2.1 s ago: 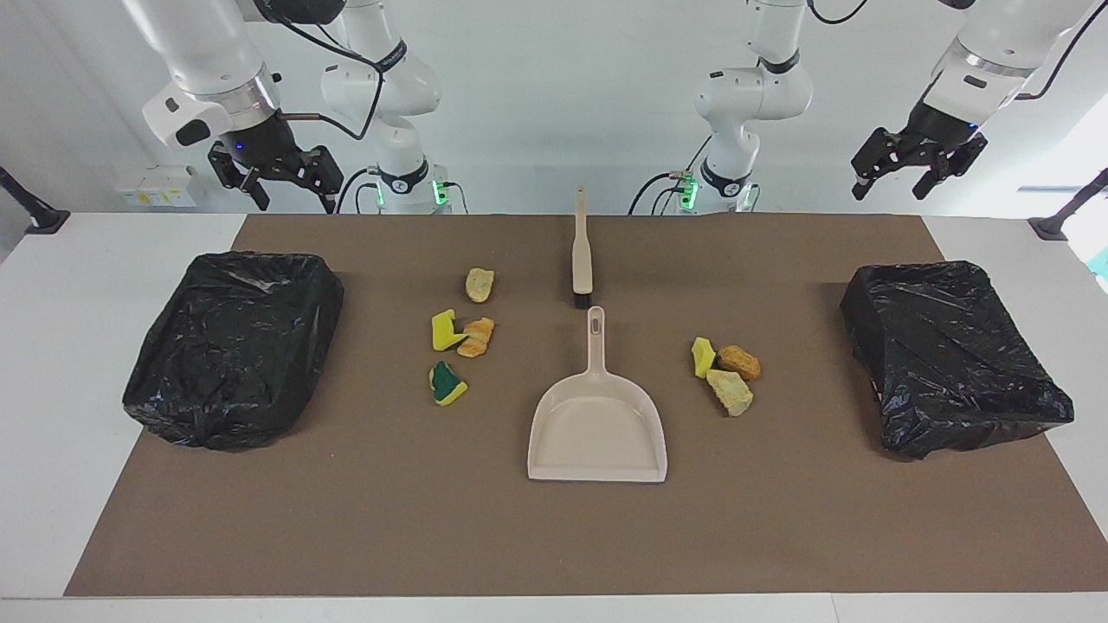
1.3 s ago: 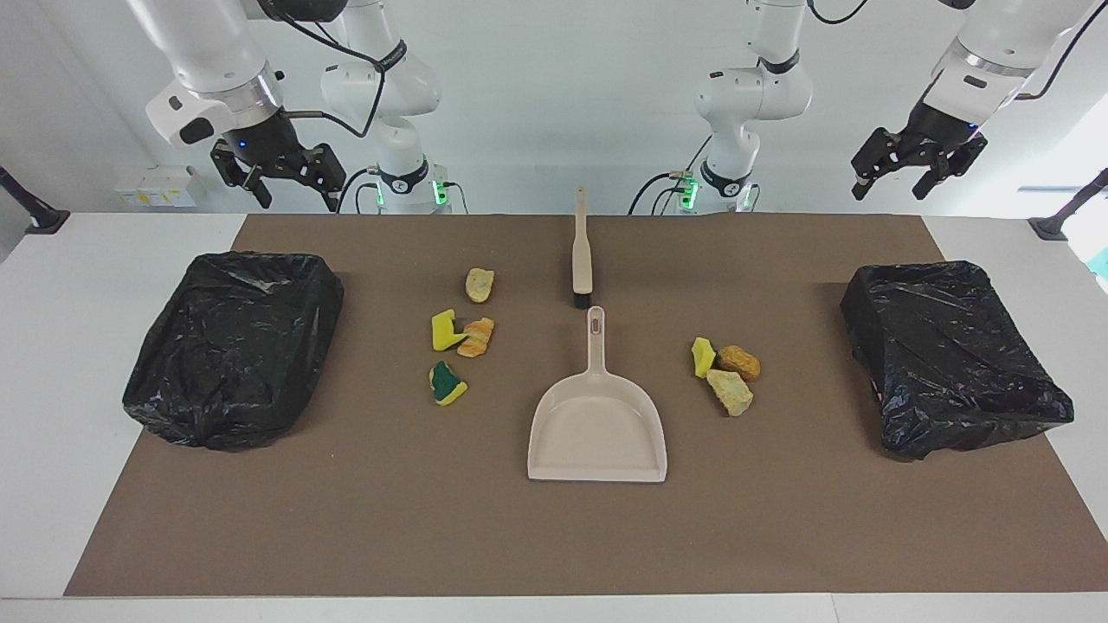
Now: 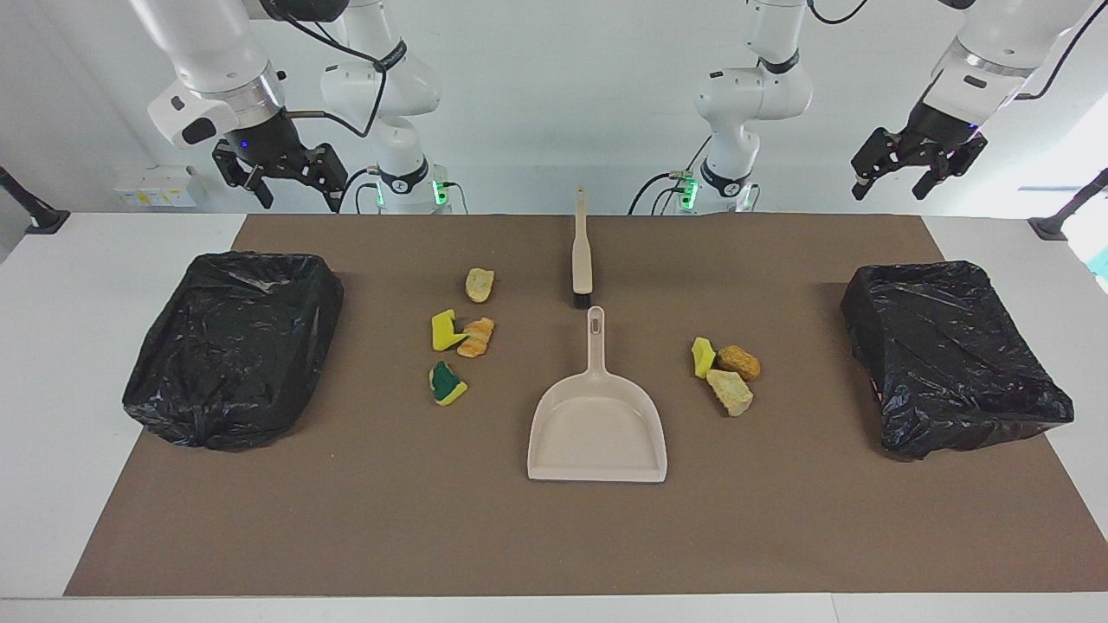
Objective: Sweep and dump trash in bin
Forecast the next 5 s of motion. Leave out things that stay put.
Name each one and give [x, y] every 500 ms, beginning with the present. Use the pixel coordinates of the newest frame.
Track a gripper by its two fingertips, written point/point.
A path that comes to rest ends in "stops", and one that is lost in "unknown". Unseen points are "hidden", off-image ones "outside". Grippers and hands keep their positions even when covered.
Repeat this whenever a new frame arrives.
beige dustpan: [597, 419] [597, 419] [597, 419] [597, 419] [597, 419] [597, 419] [597, 419] [597, 419] [597, 419] [594, 424] [570, 430]
robot's left gripper: [861, 195]/[917, 194] [861, 195]/[917, 194] [861, 195]/[917, 194] [861, 195]/[917, 194] [852, 194]/[909, 194] [781, 181]/[837, 185] [694, 196]/[745, 199] [667, 204]/[714, 207] [668, 205]/[715, 208] [652, 200]/[698, 206] [601, 209]/[645, 214]
robot's right gripper: [271, 204]/[333, 207] [269, 204]/[330, 207] [282, 212]/[344, 213] [318, 227]/[379, 225] [388, 271]/[446, 266] [486, 314]/[539, 312] [548, 333]/[598, 334] [573, 343]/[619, 342] [582, 343]/[608, 342] [578, 349]/[595, 348] [525, 354]/[541, 348]

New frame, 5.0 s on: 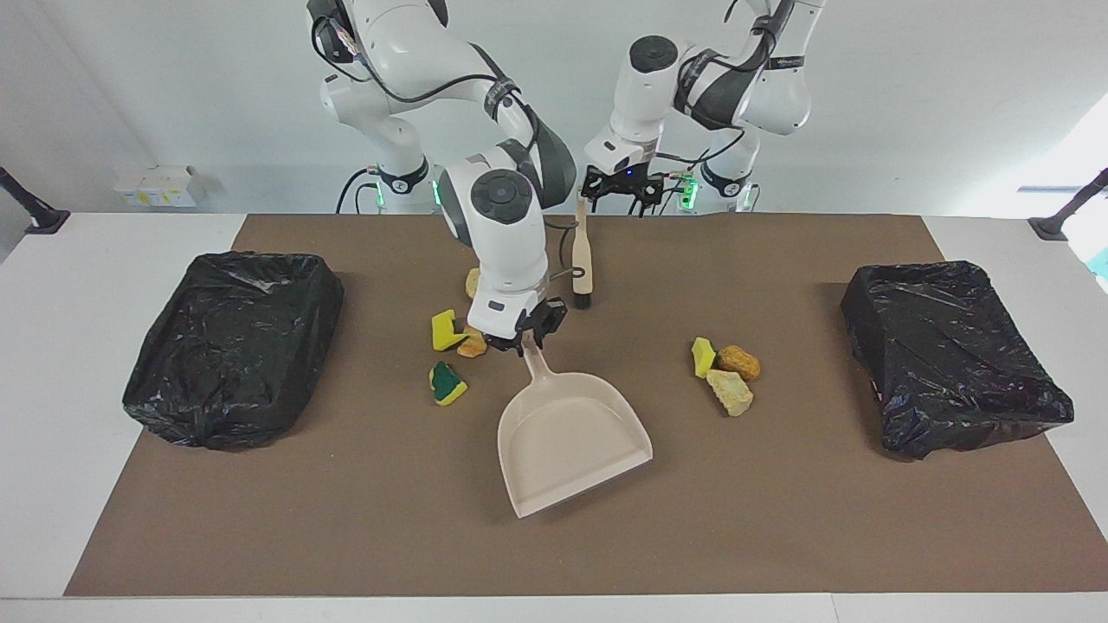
beige dustpan: [568, 431] [559, 395] [543, 370] [534, 364] [532, 362] [540, 363] [563, 359] [578, 356] [587, 356] [602, 356] [606, 356]
beige hand brush: [582, 254] [582, 254] [582, 254] [582, 254] [588, 255] [630, 259] [741, 293] [811, 348] [759, 358] [689, 334] [642, 319]
yellow sponge piece with green backing: [703, 355] [703, 355] [703, 355] [703, 355] [703, 355] [703, 355] [703, 355] [703, 355] [690, 352] [635, 342] [591, 338]
brown bread roll: [739, 362] [739, 362] [739, 362] [739, 362] [739, 362] [739, 362] [739, 362] [739, 362] [725, 357] [662, 337] [614, 326]
large pale yellow chunk: [731, 391] [731, 391] [731, 391] [731, 391] [731, 391] [731, 391] [731, 391] [731, 391] [719, 388] [665, 374] [615, 367]
robot's left gripper: [595, 211]/[638, 215] [557, 218]/[596, 220] [558, 219]/[597, 222] [568, 225]/[593, 227] [579, 228]/[590, 229] [615, 219]/[627, 220] [732, 250]/[745, 250] [795, 313]/[809, 312] [739, 317]/[752, 316] [668, 293]/[680, 293] [624, 281]/[635, 282]
robot's right gripper: [519, 353]/[536, 347] [486, 340]/[498, 328] [460, 342]/[467, 328] [453, 344]/[458, 330] [451, 346]/[455, 331] [461, 348]/[464, 333] [492, 351]/[493, 337] [502, 352]/[503, 338] [510, 352]/[510, 338] [524, 352]/[525, 338] [528, 351]/[529, 337]

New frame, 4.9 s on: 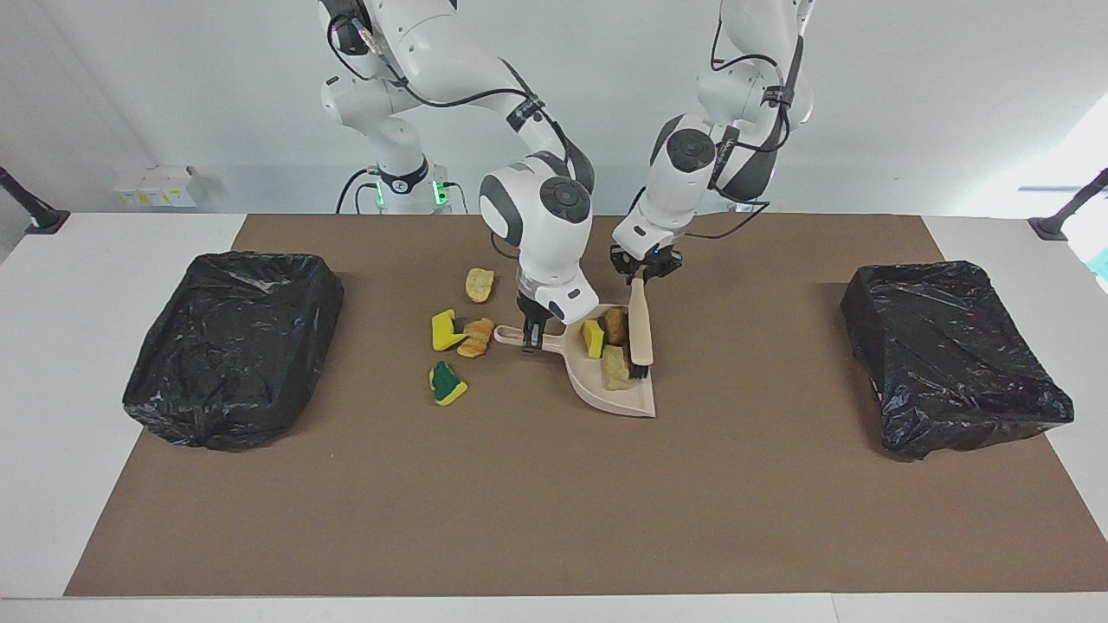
beige dustpan: [606, 356] [606, 356] [585, 363] [526, 356] [429, 352] [306, 343] [205, 333] [179, 309] [164, 297] stops
beige hand brush: [639, 320] [654, 315] [694, 272] [640, 265] [601, 267] [594, 273] stops
yellow sponge piece with green backing: [592, 337] [585, 339] [568, 343] [512, 333] [419, 329] [296, 319] [205, 308] [191, 293] [204, 287] [211, 286] [225, 291]
brown bread roll: [615, 325] [613, 331] [598, 334] [544, 326] [454, 320] [332, 310] [248, 305] [231, 288] [265, 288] [282, 287] [282, 287]
large pale yellow chunk: [615, 367] [616, 365] [596, 370] [539, 364] [445, 361] [318, 352] [226, 341] [220, 326] [233, 327] stops
robot's left gripper: [629, 283]/[640, 284] [642, 275]/[654, 276] [677, 229]/[690, 229] [629, 221]/[641, 220] [579, 237]/[590, 237] [581, 244]/[591, 243] [579, 251]/[603, 250] [600, 272]/[641, 264] [662, 289]/[705, 280] [739, 276]/[784, 272] [799, 272]/[846, 271]
robot's right gripper: [527, 351]/[529, 337] [527, 351]/[528, 338] [506, 350]/[509, 336] [445, 329]/[449, 314] [341, 338]/[348, 322] [205, 329]/[213, 313] [87, 300]/[98, 285] [70, 283]/[78, 267] [56, 265]/[64, 249] [45, 243]/[54, 228] [72, 259]/[75, 242]

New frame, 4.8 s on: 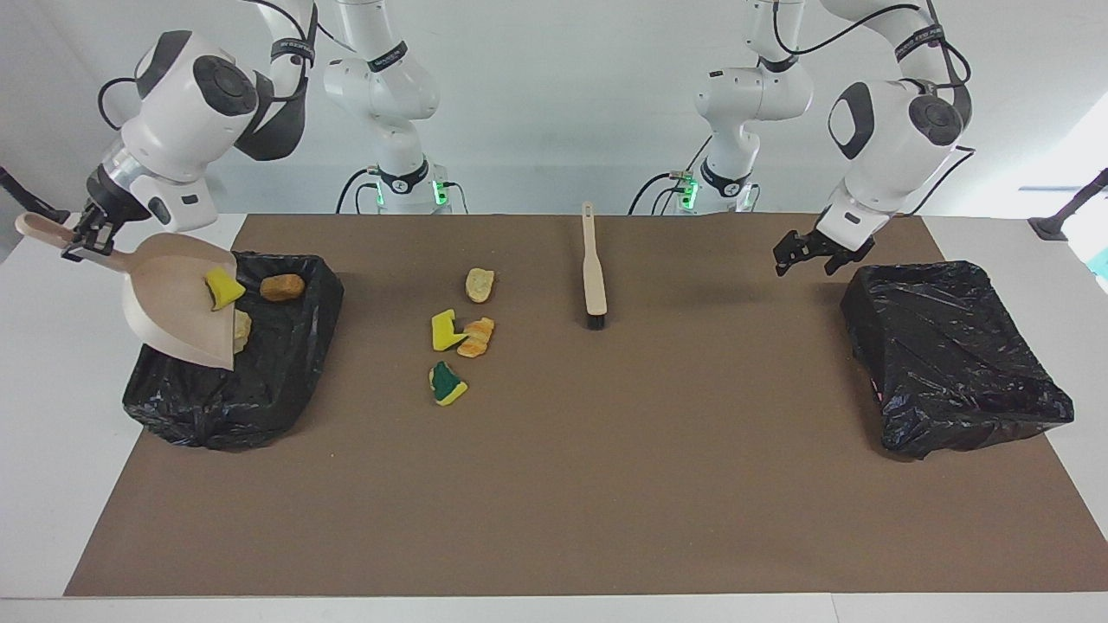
beige dustpan: [173, 294] [151, 279] [223, 293] [289, 320] [357, 348] [446, 377] [531, 409] [581, 430] [601, 442] stops
robot's left gripper: [783, 273]/[828, 272] [816, 253]/[867, 252] [843, 216]/[899, 216] [856, 196]/[915, 194] [857, 198]/[916, 195] [857, 198]/[915, 195] [856, 199]/[915, 196] [856, 199]/[914, 196] [856, 199]/[914, 196] [852, 201]/[910, 198] [838, 205]/[896, 204]
robot's right gripper: [70, 256]/[75, 240] [39, 228]/[44, 211] [110, 252]/[118, 238] [193, 266]/[208, 255] [306, 271]/[325, 264] [429, 288]/[447, 286] [526, 322]/[544, 322] [588, 352]/[604, 352] [594, 363]/[611, 364] [583, 363]/[624, 363] [567, 316]/[617, 316]

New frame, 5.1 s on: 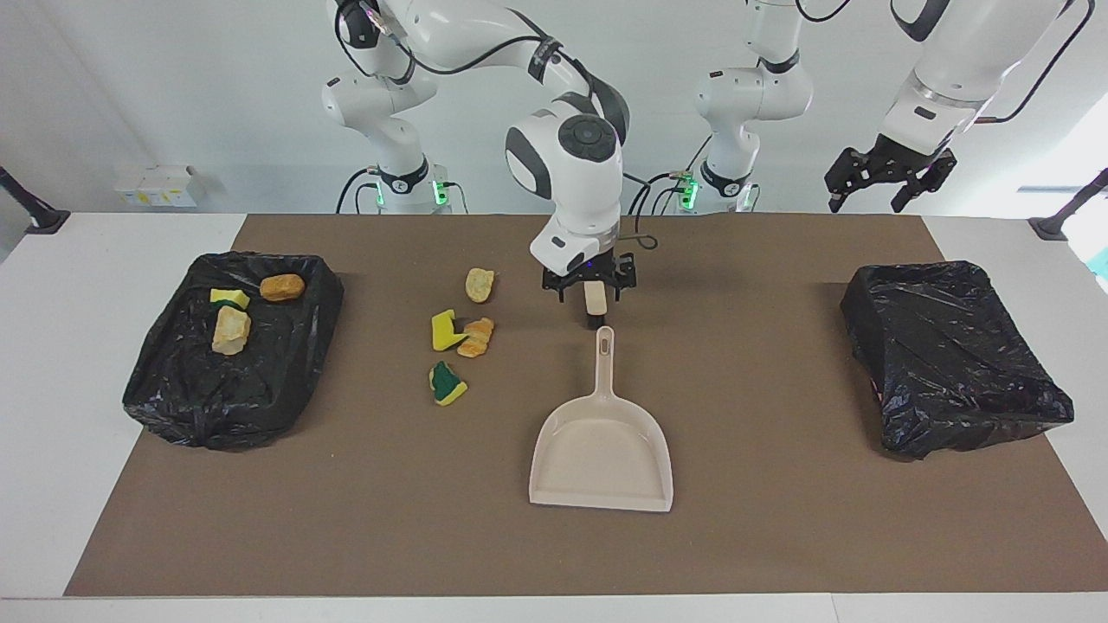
beige dustpan: [602, 445] [602, 445] [602, 445] [602, 445] [602, 445] [602, 445] [602, 445] [602, 444] [600, 443] [609, 430] [621, 406]
beige hand brush: [594, 273] [594, 273] [594, 273] [594, 273] [591, 273] [567, 273] [510, 280] [458, 304] [426, 338] [441, 357] [496, 342]
robot's left gripper: [836, 209]/[894, 208] [768, 253]/[826, 255] [680, 286]/[735, 290] [608, 330]/[660, 335] [596, 354]/[645, 359] [574, 350]/[622, 356] [577, 354]/[617, 359] [582, 356]/[611, 360] [595, 356]/[611, 359] [640, 340]/[656, 347] [679, 331]/[692, 342]
robot's right gripper: [563, 298]/[613, 297] [562, 239]/[606, 235] [564, 226]/[603, 222] [575, 232]/[599, 230] [582, 233]/[594, 232] [569, 231]/[580, 231] [515, 228]/[527, 230] [457, 250]/[470, 252] [405, 287]/[419, 287] [410, 315]/[422, 311] [461, 313]/[470, 305]

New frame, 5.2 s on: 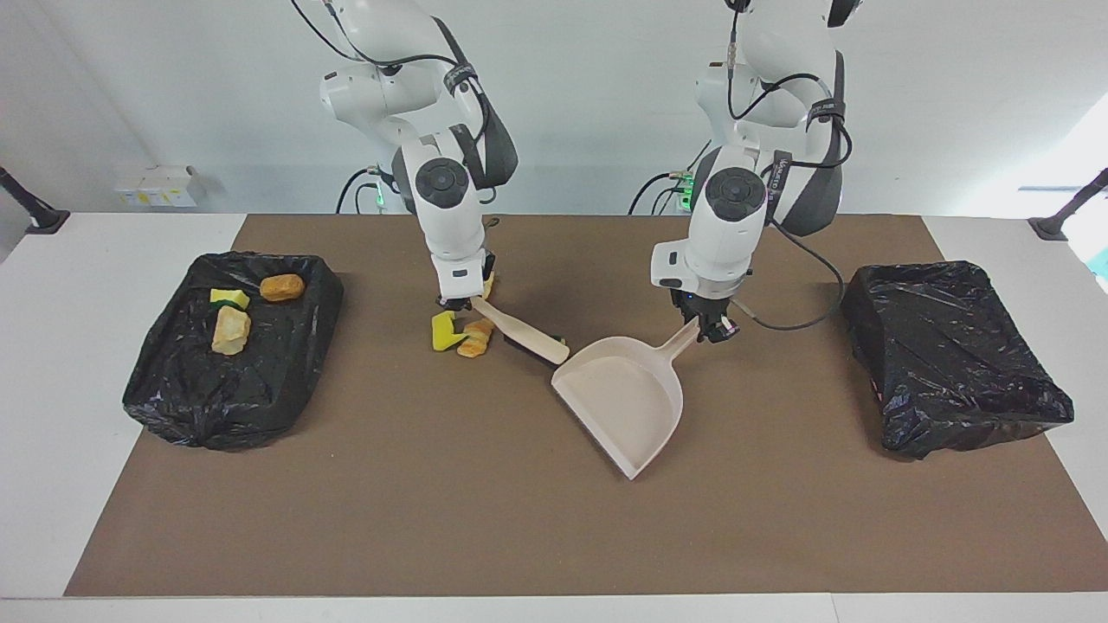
beige dustpan: [625, 396] [663, 372] [661, 339] [626, 327] [621, 326] [620, 327] [620, 327] [620, 327] [616, 327] [609, 327] [606, 326]
beige hand brush: [519, 331] [482, 322] [435, 320] [404, 315] [411, 301] [445, 304] [508, 315] [562, 300] [559, 275] [501, 255] [476, 247]
green and yellow sponge piece: hidden [509, 353] [509, 353] [509, 353] [509, 353] [512, 355] [577, 371] [617, 359] stops
L-shaped yellow sponge piece: [445, 331] [445, 331] [445, 331] [445, 331] [446, 331] [458, 336] [527, 347] [597, 327] [616, 318] [602, 323] [599, 322]
small orange croissant: [476, 337] [476, 337] [476, 337] [476, 337] [477, 338] [481, 339] [548, 351] [617, 327] [634, 320] [626, 318] [624, 317]
robot's left gripper: [691, 327]/[702, 339] [733, 316]/[743, 329] [742, 297]/[749, 310] [701, 293]/[706, 305] [698, 292]/[704, 304] [696, 292]/[702, 304] [695, 292]/[701, 304] [695, 292]/[701, 304] [694, 293]/[700, 305] [683, 291]/[689, 303] [682, 290]/[688, 302]
robot's right gripper: [467, 307]/[475, 298] [437, 284]/[447, 275] [396, 276]/[408, 269] [393, 256]/[406, 255] [410, 248]/[422, 248] [459, 253]/[470, 255] [505, 264]/[516, 264] [553, 252]/[564, 248] [544, 226]/[556, 224] [517, 196]/[528, 201] [494, 193]/[504, 199]

